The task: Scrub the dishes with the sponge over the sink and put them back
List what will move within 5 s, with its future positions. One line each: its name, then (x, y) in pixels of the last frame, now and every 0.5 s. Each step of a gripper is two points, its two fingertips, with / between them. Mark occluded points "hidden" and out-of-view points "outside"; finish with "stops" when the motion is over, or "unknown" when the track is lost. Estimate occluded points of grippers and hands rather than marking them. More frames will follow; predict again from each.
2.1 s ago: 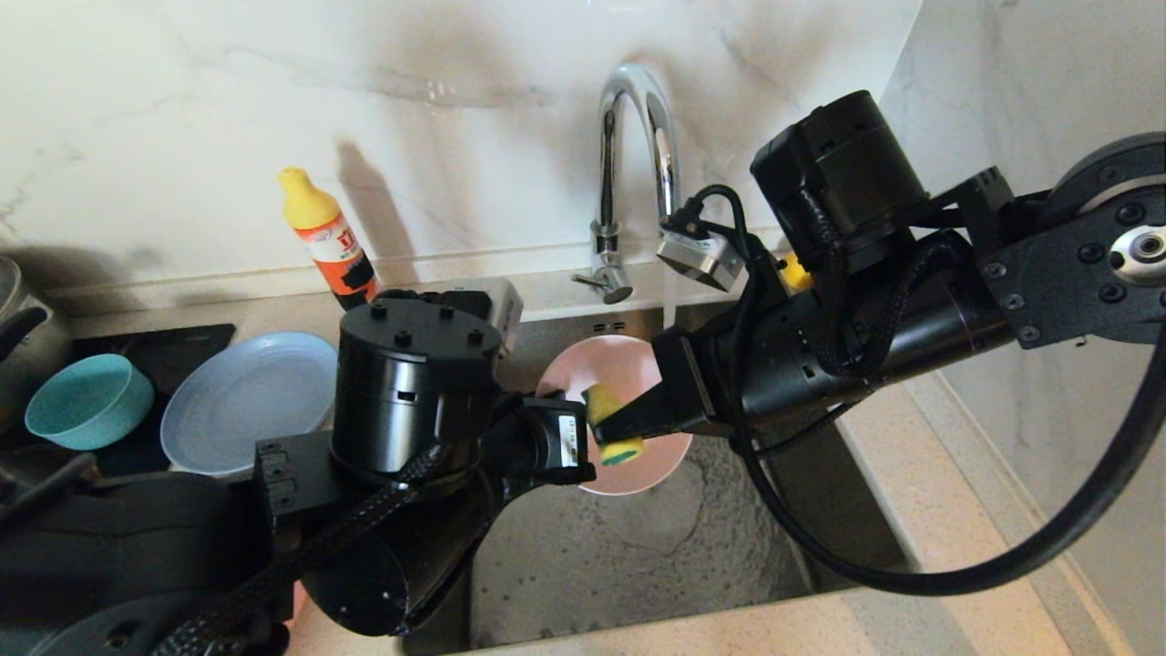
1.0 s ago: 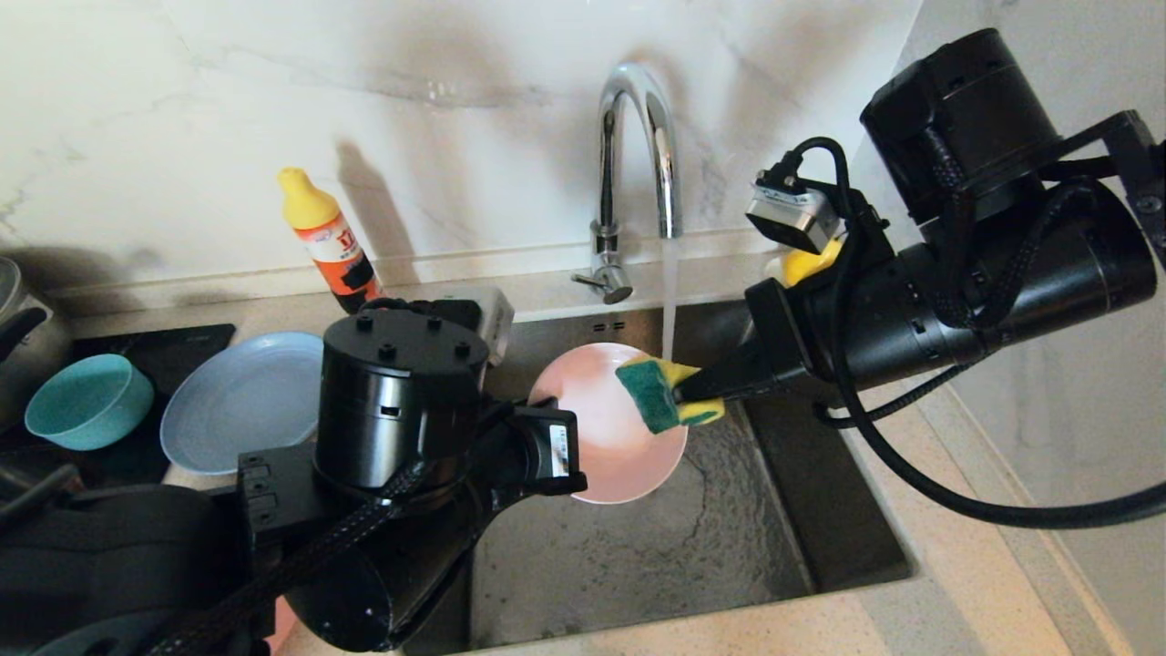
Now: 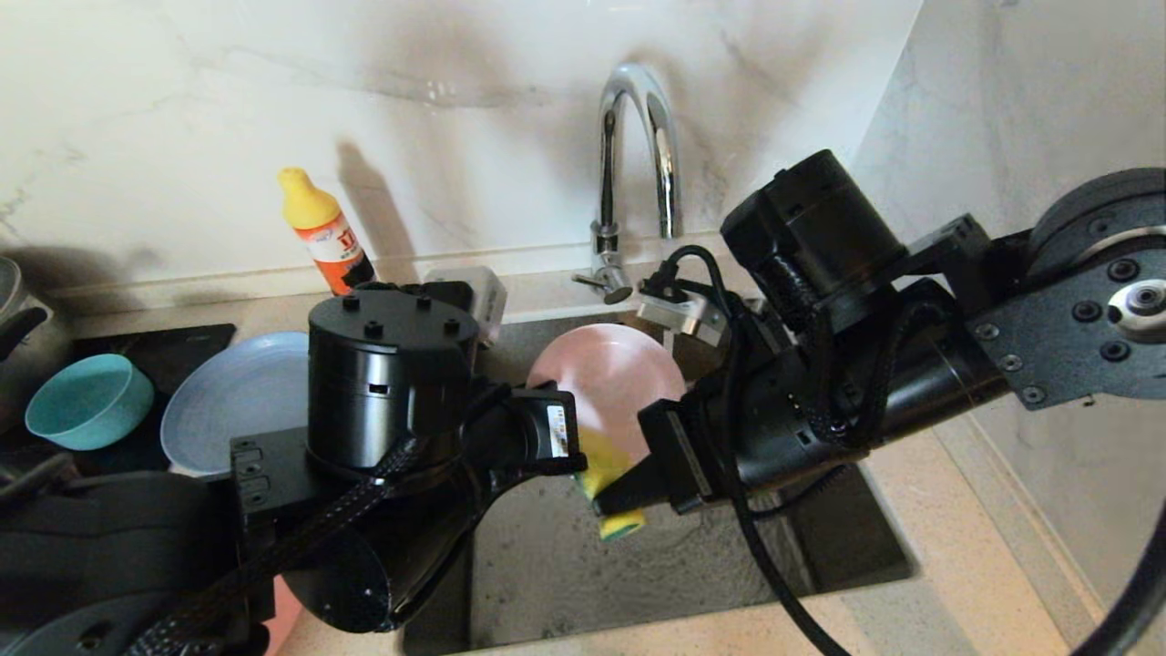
pink bowl: (607, 403) (599, 415) (598, 409) (587, 395) (587, 386) (605, 400) (639, 385) (654, 375) (635, 390) (572, 364) (515, 267)
yellow and green sponge: (607, 483) (595, 429) (642, 383) (696, 372) (806, 384) (939, 401) (1018, 432) (1018, 443) (1009, 465) (991, 496) (973, 498)
robot's left gripper: (543, 386)/(544, 386) (537, 396)/(539, 396) (537, 392)/(538, 392) (525, 380)/(526, 380) (523, 367)/(524, 367) (555, 401)/(556, 401) (590, 390)/(591, 389) (611, 390)/(612, 390) (593, 406)/(594, 406) (523, 384)/(524, 384) (459, 269)/(461, 269)
robot's right gripper: (604, 500)/(605, 500) (590, 426)/(592, 426) (653, 376)/(654, 377) (710, 387)/(711, 388) (788, 378)/(789, 378) (953, 409)/(954, 410) (1027, 443)/(1027, 444) (1015, 446)/(1015, 447) (1017, 469)/(1017, 470) (1000, 524)/(1001, 524) (976, 515)/(976, 515)

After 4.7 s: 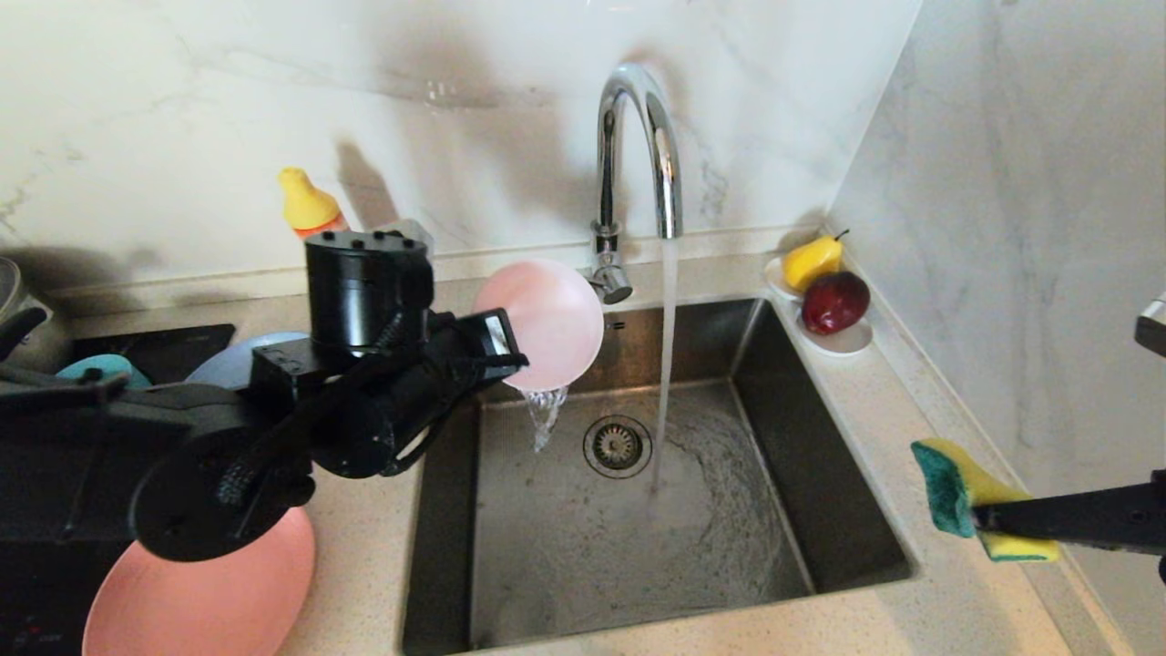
pink bowl: (537, 326) (495, 215) (443, 122) (432, 149) (378, 257) (297, 354) (103, 412) (15, 474) (0, 531) (0, 549) (2, 566)
yellow and green sponge: (980, 501) (966, 496) (956, 505) (966, 501) (971, 504) (974, 505) (972, 494) (964, 493) (954, 498) (953, 506) (952, 509)
robot's left gripper: (484, 326)/(485, 325) (439, 221)/(441, 221) (389, 144)/(391, 143) (387, 173)/(389, 173) (423, 336)/(424, 335) (235, 380)/(236, 379) outside outside outside outside outside
robot's right gripper: (984, 513)/(984, 514) (968, 508)/(969, 508) (960, 517)/(961, 517) (968, 513)/(969, 514) (979, 502)/(980, 502) (977, 521)/(977, 522) (980, 501)/(981, 502) (962, 501)/(963, 502) (954, 507)/(955, 508) (952, 514)/(953, 515) (946, 517)/(947, 518)

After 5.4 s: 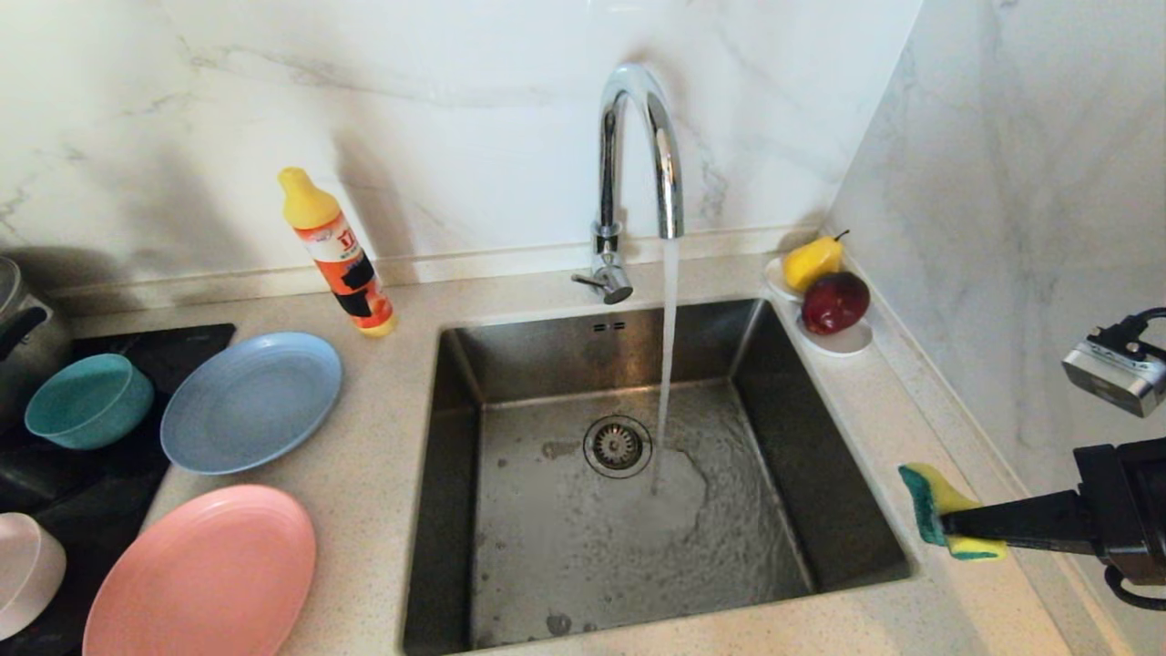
blue plate: (251, 403) (251, 403) (251, 403) (251, 403) (251, 403) (251, 403) (251, 403) (251, 403) (263, 393) (238, 374) (208, 354)
robot's left gripper: outside outside (62, 428)/(64, 427) (108, 460)/(172, 424) (127, 479)/(211, 431) (131, 481)/(220, 424) (149, 477)/(233, 415) (167, 479)/(246, 416) (186, 454)/(213, 434) (165, 448)/(169, 445) (116, 396)/(117, 395)

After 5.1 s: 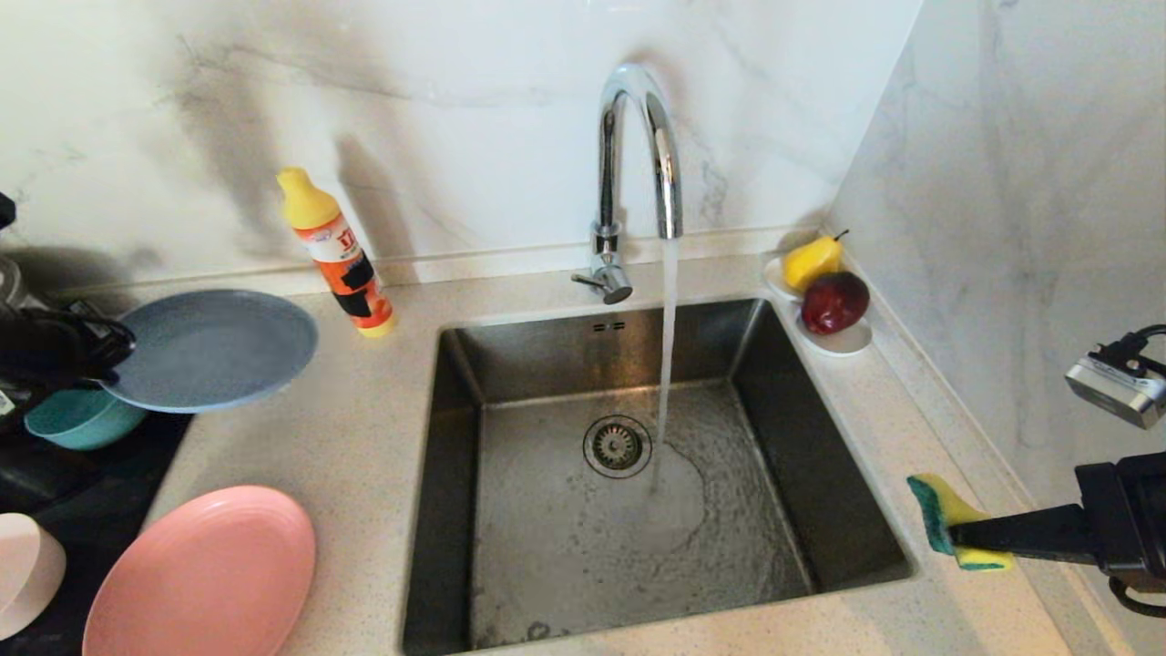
blue plate: (204, 352) (205, 312) (206, 271) (359, 313) (536, 366) (633, 413) (679, 445) (649, 446) (563, 431) (504, 406) (484, 390)
yellow and green sponge: (958, 521) (965, 526) (972, 531) (985, 531) (998, 530) (1004, 529) (1004, 531) (999, 537) (997, 542) (993, 552) (990, 559)
robot's left gripper: (105, 384)/(106, 383) (5, 349)/(7, 348) (52, 294)/(53, 293) (254, 310)/(255, 309) (449, 348)/(450, 348) (544, 380)/(545, 380) (582, 407)/(583, 407) (569, 413)/(570, 413) (481, 398)/(482, 398) (411, 376)/(413, 376) (402, 357)/(404, 357)
robot's right gripper: (958, 533)/(959, 534) (961, 540)/(962, 540) (972, 542)/(973, 543) (982, 548)/(983, 548) (1003, 541)/(1003, 542) (1007, 537)/(1008, 538) (1006, 543)/(1007, 543) (1003, 549)/(1004, 549) (1000, 554)/(1001, 555) (993, 567)/(994, 567) (993, 569)/(994, 569)

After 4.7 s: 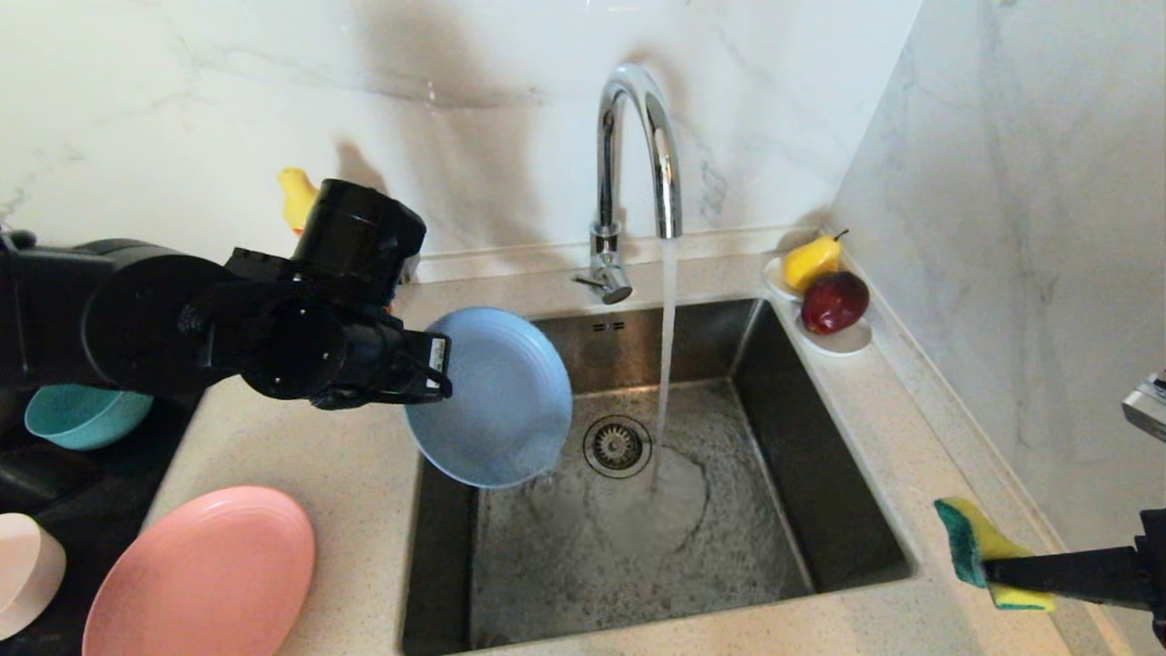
blue plate: (488, 397) (481, 386) (491, 399) (508, 423) (533, 451) (552, 473) (550, 473) (550, 480) (546, 478) stops
yellow and green sponge: (991, 556) (990, 561) (968, 560) (937, 556) (854, 552) (733, 548) (641, 531) (580, 520) (553, 502) (543, 492) (548, 475)
robot's left gripper: (406, 364)/(408, 364) (399, 349)/(400, 350) (396, 331)/(397, 331) (416, 354)/(418, 354) (437, 414)/(438, 414) (455, 420)/(456, 420) (454, 416)/(455, 417) (455, 420)/(456, 421) (454, 420)/(455, 421) stops
robot's right gripper: (993, 567)/(993, 568) (992, 573)/(993, 573) (987, 572)/(987, 572) (966, 562)/(967, 563) (864, 566)/(865, 566) (731, 565)/(732, 564) (637, 542)/(639, 541) (572, 534)/(574, 534) (543, 514)/(545, 513) (526, 506)/(528, 505) (531, 470)/(532, 470)

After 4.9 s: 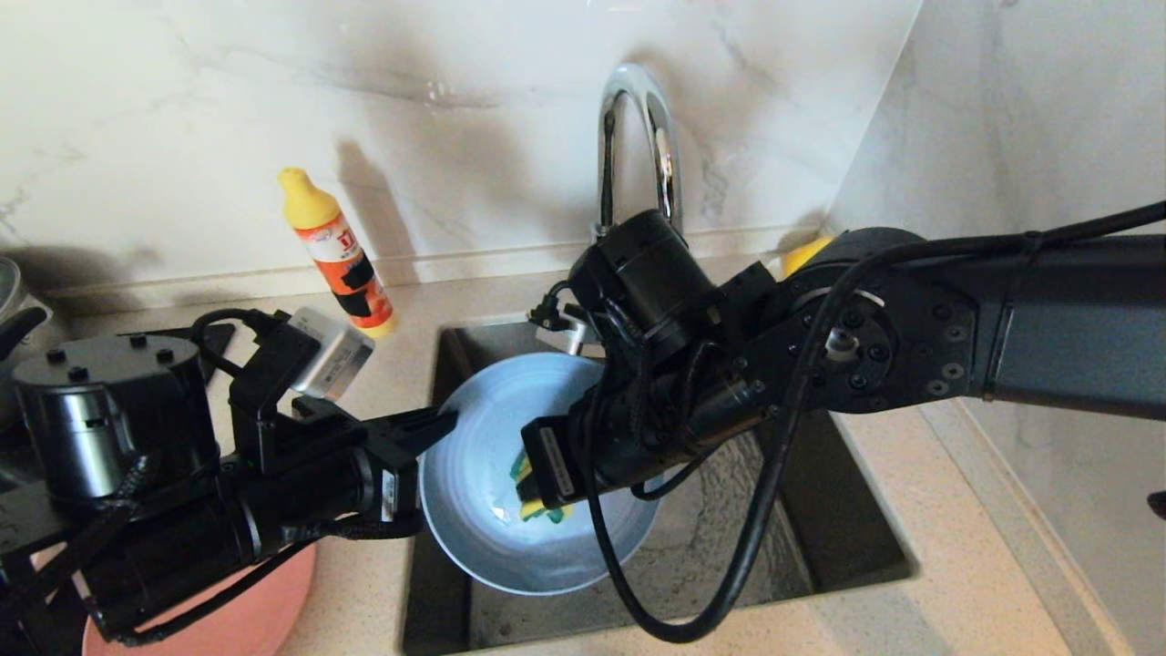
blue plate: (539, 474) (539, 472) (539, 468) (540, 468) (541, 478) (540, 483) (539, 476) (538, 481) (537, 490) (545, 460) (573, 410)
yellow and green sponge: (541, 483) (568, 452) (570, 487) (556, 505) (512, 479) (565, 430) (571, 504) (540, 526) (527, 482) (637, 437) (879, 420)
robot's left gripper: (447, 416)/(448, 416) (444, 416)/(446, 417) (442, 408)/(443, 409) (441, 410)/(442, 411) (444, 419)/(445, 420) (442, 423)/(443, 423) (437, 411)/(438, 411) (440, 422)/(441, 423) (440, 435)/(441, 435) (441, 416)/(442, 416) (472, 381)/(473, 381)
robot's right gripper: (528, 487)/(530, 487) (570, 437)/(571, 437) (607, 481)/(609, 481) (541, 501)/(543, 500) (502, 473)/(504, 473) (570, 421)/(572, 421) (607, 498)/(608, 497) (536, 534)/(537, 533) (493, 482)/(495, 481) (610, 454)/(612, 454) (916, 387)/(917, 388)

